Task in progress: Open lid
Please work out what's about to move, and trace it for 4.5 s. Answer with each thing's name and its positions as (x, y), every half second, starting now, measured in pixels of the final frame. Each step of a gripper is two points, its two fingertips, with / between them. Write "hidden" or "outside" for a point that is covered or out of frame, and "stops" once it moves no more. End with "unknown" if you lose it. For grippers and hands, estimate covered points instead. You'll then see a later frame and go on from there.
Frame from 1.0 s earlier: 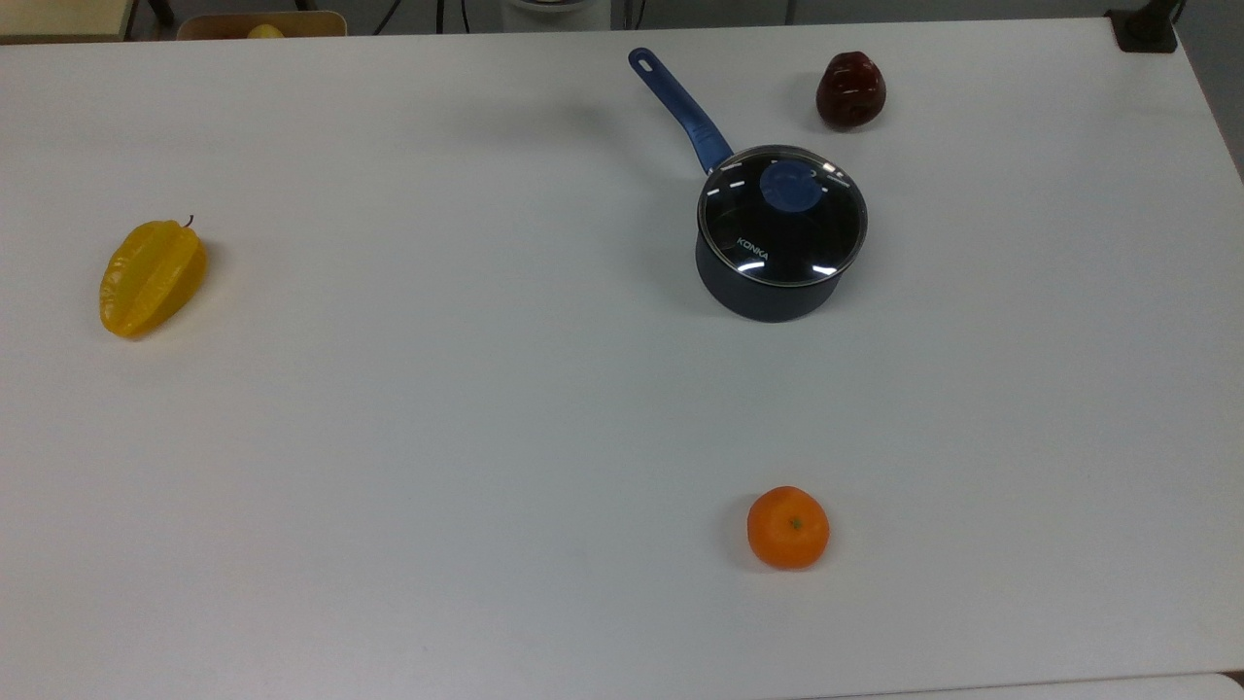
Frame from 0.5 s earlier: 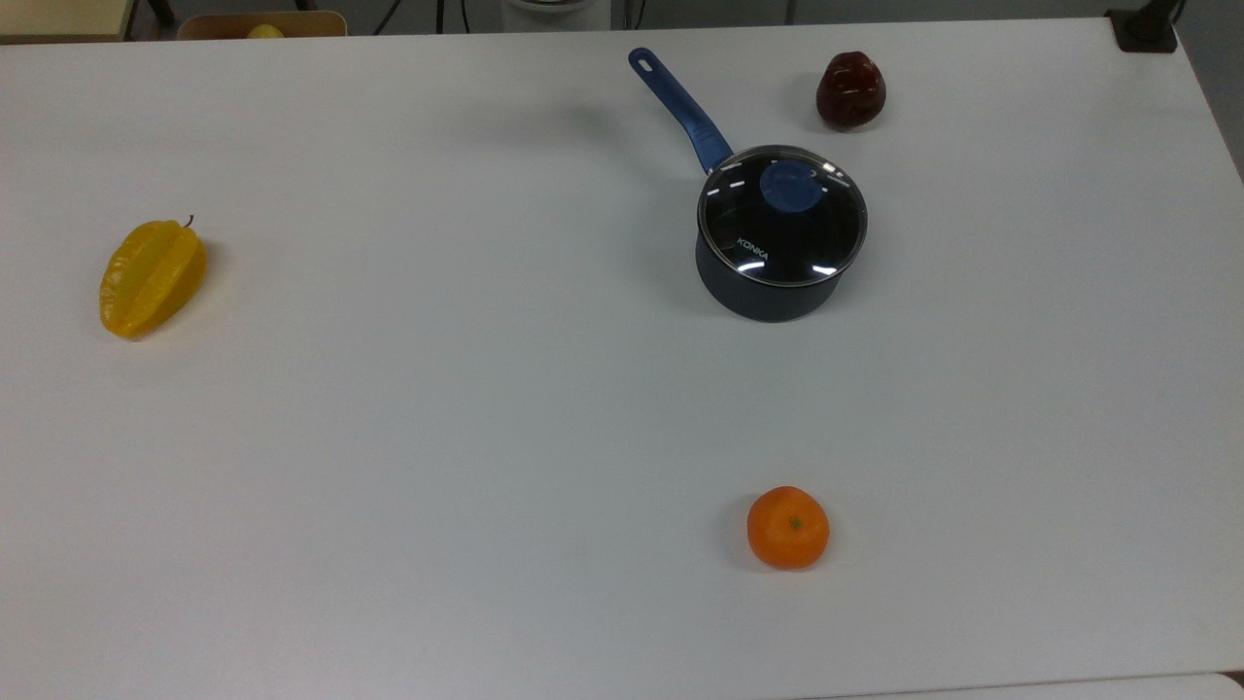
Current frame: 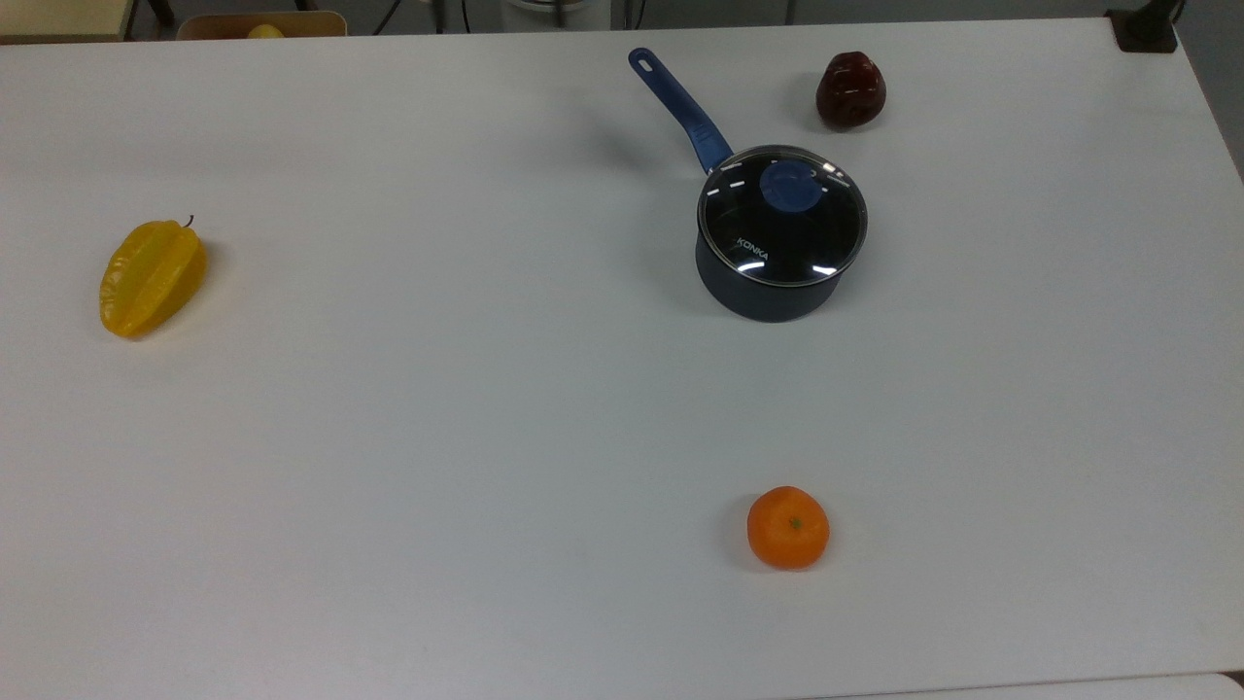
glass lid with blue knob: (781, 216) (781, 216) (781, 216) (781, 216) (781, 216) (786, 214) (705, 206) (560, 217) (489, 258) (478, 281)
black two-finger gripper: (441, 27)/(560, 23) (640, 88)/(744, 64) (725, 160)/(815, 129) (735, 198)/(820, 168) (753, 193)/(816, 177) (759, 185)/(818, 169) (676, 178)/(739, 163) (528, 187)/(594, 186) (457, 227)/(521, 233) (437, 249)/(514, 257)

